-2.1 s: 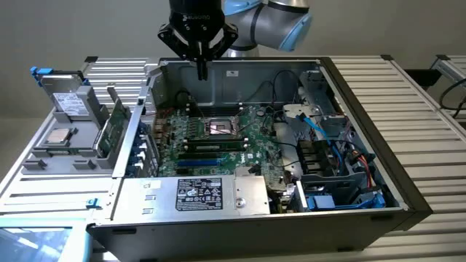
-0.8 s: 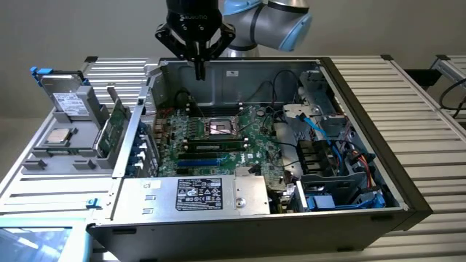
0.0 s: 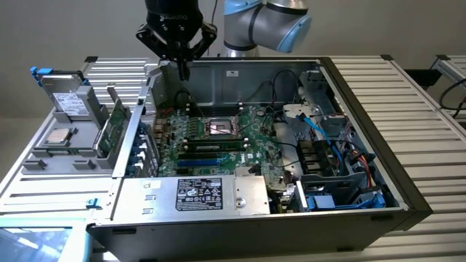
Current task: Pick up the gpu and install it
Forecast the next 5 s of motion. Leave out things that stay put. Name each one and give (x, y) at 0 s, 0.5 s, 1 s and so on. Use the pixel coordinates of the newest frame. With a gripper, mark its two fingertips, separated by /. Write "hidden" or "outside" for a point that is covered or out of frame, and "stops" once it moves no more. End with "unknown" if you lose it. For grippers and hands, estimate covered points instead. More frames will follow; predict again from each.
gripper: (185, 77)/(184, 77) (173, 77)/(172, 77) (160, 77)/(159, 77) (148, 78)/(147, 78) (136, 79)/(135, 79) (124, 81)/(123, 81) (112, 82)/(111, 82) (100, 84)/(99, 84) (92, 86)/(90, 86) (87, 87)/(86, 87) (84, 88)/(83, 88)

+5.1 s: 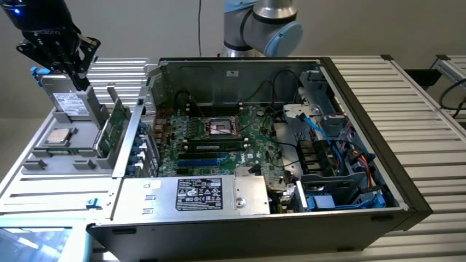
gripper: (84, 88)/(83, 88) (84, 88)/(83, 88) (84, 88)/(83, 88) (87, 88)/(81, 88) (92, 88)/(75, 88) (94, 90)/(74, 90) (95, 94)/(75, 94) (97, 97)/(77, 97) (99, 101)/(79, 101) (101, 103)/(82, 103) (102, 106)/(83, 106)

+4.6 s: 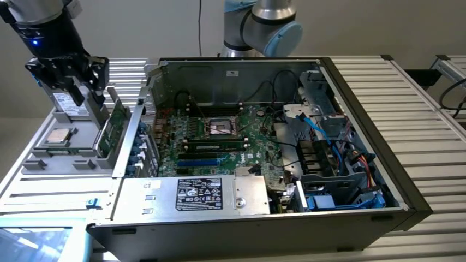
gripper: (101, 104)/(82, 103) (102, 107)/(83, 107) (102, 110)/(83, 110) (103, 113)/(84, 114) (105, 116)/(87, 117) (107, 118)/(89, 119) (109, 121)/(91, 122) (111, 124)/(93, 125) (113, 127)/(95, 128) (115, 130)/(98, 130) (117, 132)/(100, 133)

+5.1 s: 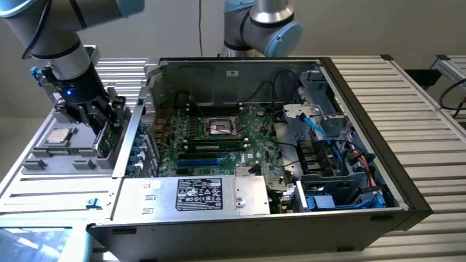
green graphics card: (112, 128) (112, 128) (112, 128) (112, 128) (112, 128) (112, 128) (112, 127) (112, 126) (108, 121) (104, 115) (99, 108)
gripper: (117, 133)/(100, 133) (119, 135)/(102, 136) (119, 135)/(102, 136) (116, 136)/(105, 136) (115, 136)/(106, 136) (114, 135)/(106, 136) (114, 135)/(106, 136) (114, 135)/(106, 135) (111, 128)/(102, 129) (107, 121)/(99, 122) (104, 114)/(95, 114)

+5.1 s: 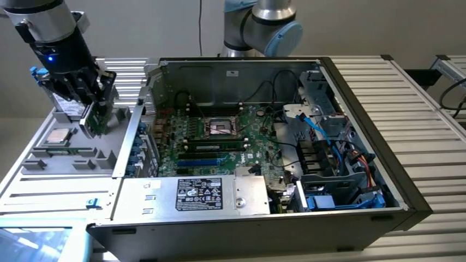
green graphics card: (98, 107) (94, 99) (89, 91) (87, 84) (88, 77) (96, 70) (104, 63) (114, 59) (127, 58) (140, 60) (152, 61)
gripper: (103, 112)/(94, 113) (99, 104)/(90, 104) (96, 96)/(86, 96) (93, 86)/(83, 87) (95, 77)/(84, 77) (101, 67)/(90, 67) (111, 61)/(100, 61) (123, 59)/(112, 59) (135, 58)/(124, 58) (148, 57)/(137, 57) (161, 57)/(150, 57)

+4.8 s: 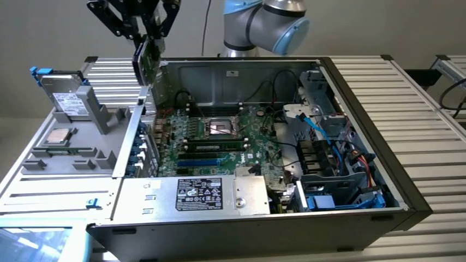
green graphics card: (148, 60) (158, 63) (168, 65) (179, 68) (192, 71) (205, 75) (217, 78) (227, 81) (237, 85) (245, 90) (250, 94)
gripper: (156, 57)/(145, 57) (169, 57)/(158, 57) (177, 60)/(166, 60) (188, 63)/(177, 63) (199, 66)/(188, 67) (210, 70)/(199, 70) (221, 74)/(210, 74) (232, 78)/(221, 78) (240, 83)/(230, 83) (248, 88)/(238, 88) (253, 93)/(243, 93)

